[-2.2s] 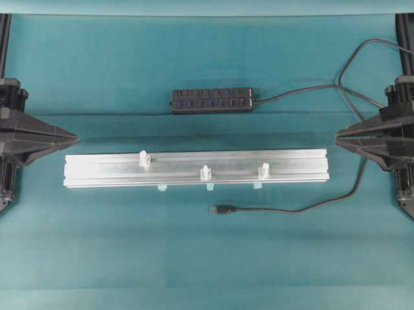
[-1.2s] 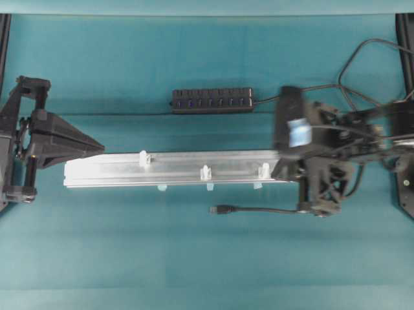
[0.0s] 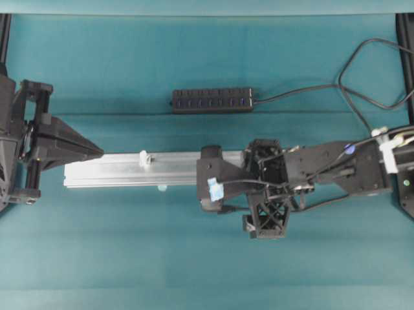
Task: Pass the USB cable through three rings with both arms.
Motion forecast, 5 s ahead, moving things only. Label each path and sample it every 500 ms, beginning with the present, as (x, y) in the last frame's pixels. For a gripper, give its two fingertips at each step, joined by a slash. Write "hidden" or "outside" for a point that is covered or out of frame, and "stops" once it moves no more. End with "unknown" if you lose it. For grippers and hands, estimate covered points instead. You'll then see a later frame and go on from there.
black USB cable: (333, 152) (333, 152) (333, 152) (333, 152) (334, 152) (335, 152) (335, 152) (336, 151) (343, 147) (361, 133) (365, 128)
robot's left gripper: (100, 151)/(100, 152) (99, 151)/(99, 153) (98, 153)/(98, 154) (91, 153)/(91, 154) (91, 126)/(90, 170) (90, 128)/(89, 170) (90, 128)/(89, 170) (90, 128)/(89, 170) (89, 128)/(88, 170) (86, 130)/(85, 171) (83, 129)/(82, 170)
robot's right gripper: (247, 219)/(246, 178) (243, 217)/(241, 182) (238, 203)/(238, 203) (236, 204)/(236, 200) (244, 223)/(244, 186) (243, 227)/(243, 192) (241, 216)/(241, 206) (241, 212)/(241, 210) (255, 204)/(255, 202) (299, 180)/(299, 179) (328, 165)/(328, 164)

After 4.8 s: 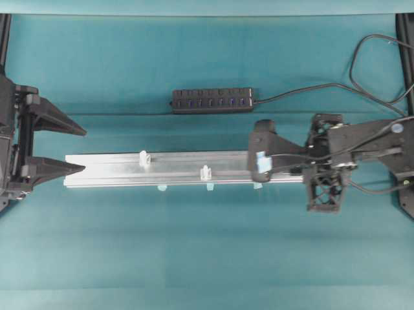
black USB cable: (365, 129) (365, 127) (365, 125) (361, 126) (356, 127) (353, 128) (351, 129) (348, 129) stops
robot's left gripper: (84, 129)/(83, 170) (82, 129)/(81, 170) (82, 129)/(81, 170) (83, 125)/(83, 166) (109, 128)/(112, 166) (179, 117)/(182, 158) (224, 119)/(227, 159) (229, 123)/(234, 160) (243, 144)/(247, 181) (257, 148)/(261, 183) (257, 150)/(261, 182)
robot's right gripper: (316, 172)/(316, 171) (331, 159)/(331, 158) (311, 163)/(311, 161) (295, 167)/(295, 165) (282, 170)/(282, 169) (282, 172)/(282, 171) (283, 172)/(283, 171) (275, 172)/(275, 171) stops

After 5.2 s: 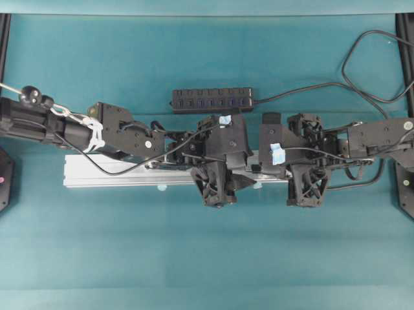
black USB cable: (346, 129) (346, 129) (344, 129) (342, 129) (340, 129) (335, 128) (330, 128) (325, 127) (325, 127) (325, 127) (323, 129)
robot's left gripper: (255, 152)/(258, 184) (256, 152)/(259, 184) (257, 158)/(260, 177) (258, 164)/(259, 174) (247, 164)/(248, 174) (241, 157)/(243, 167) (239, 152)/(240, 163) (239, 151)/(240, 162) (231, 152)/(232, 163) (229, 150)/(231, 164) (203, 137)/(207, 180)
robot's right gripper: (273, 171)/(273, 170) (273, 171)/(273, 170) (273, 171)/(273, 170) (273, 170)/(274, 169) (277, 176)/(277, 164) (279, 180)/(281, 145) (257, 177)/(259, 142) (247, 164)/(247, 155) (246, 160)/(246, 158) (245, 160)/(245, 158) (242, 165)/(242, 164)

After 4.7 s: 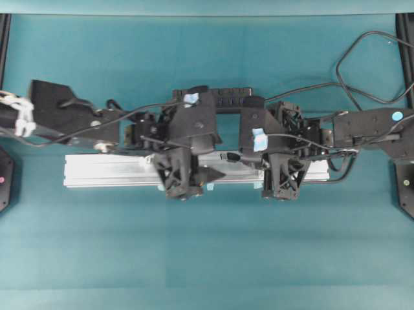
black USB cable: (325, 127) (321, 131) (321, 133) (320, 133) (319, 134) (316, 133) (314, 132) (313, 132) (312, 132) (309, 133) (305, 134)
robot's left gripper: (224, 137)/(228, 178) (185, 138)/(188, 180) (173, 135)/(177, 177) (165, 134)/(170, 174) (160, 139)/(167, 178) (160, 139)/(167, 178) (160, 140)/(166, 178) (169, 140)/(174, 179) (167, 141)/(173, 180) (170, 141)/(175, 180) (188, 149)/(193, 186)
robot's right gripper: (246, 161)/(246, 159) (236, 167)/(237, 166) (240, 171)/(240, 169) (235, 174)/(235, 172) (232, 171)/(232, 169) (230, 169)/(230, 167) (226, 167)/(226, 166) (215, 167)/(215, 166) (223, 170)/(223, 168) (217, 170)/(217, 168) (212, 170)/(212, 168)

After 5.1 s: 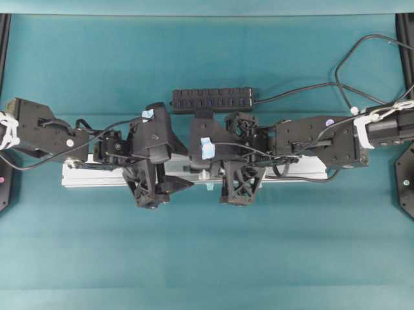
black USB cable: (305, 134) (304, 134) (303, 134) (300, 136) (294, 137) (285, 138) (281, 137) stops
robot's left gripper: (189, 150)/(194, 187) (193, 156)/(196, 183) (193, 165)/(194, 175) (186, 167)/(187, 178) (176, 167)/(177, 178) (163, 169)/(164, 179) (158, 160)/(158, 171) (156, 160)/(156, 171) (156, 159)/(156, 170) (156, 159)/(157, 170) (147, 157)/(148, 196)
robot's right gripper: (211, 169)/(211, 168) (208, 169)/(209, 168) (208, 170)/(208, 168) (220, 178)/(221, 168) (215, 182)/(218, 152) (209, 180)/(211, 150) (197, 178)/(200, 147) (171, 169)/(174, 149) (163, 167)/(163, 164) (163, 167)/(164, 165) (172, 161)/(172, 158)

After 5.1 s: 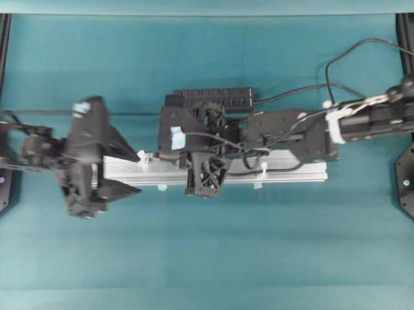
black USB cable: (282, 133) (281, 133) (279, 133) (276, 134) (274, 134) (269, 134) (267, 135) (267, 135) (266, 135) (264, 135) (254, 138)
robot's left gripper: (142, 158)/(143, 195) (93, 151)/(93, 189) (82, 147)/(84, 183) (83, 139)/(86, 174) (98, 142)/(100, 177) (116, 145)/(118, 179) (127, 147)/(130, 180) (132, 145)/(134, 171) (134, 154)/(135, 162) (130, 155)/(130, 163) (114, 155)/(114, 164)
robot's right gripper: (173, 159)/(174, 156) (164, 162)/(164, 159) (163, 156)/(163, 154) (156, 156)/(157, 153) (152, 157)/(152, 154) (143, 157)/(143, 155) (143, 161)/(143, 158) (144, 162)/(144, 159) (146, 162)/(146, 159) (161, 175)/(162, 159) (165, 175)/(166, 142)

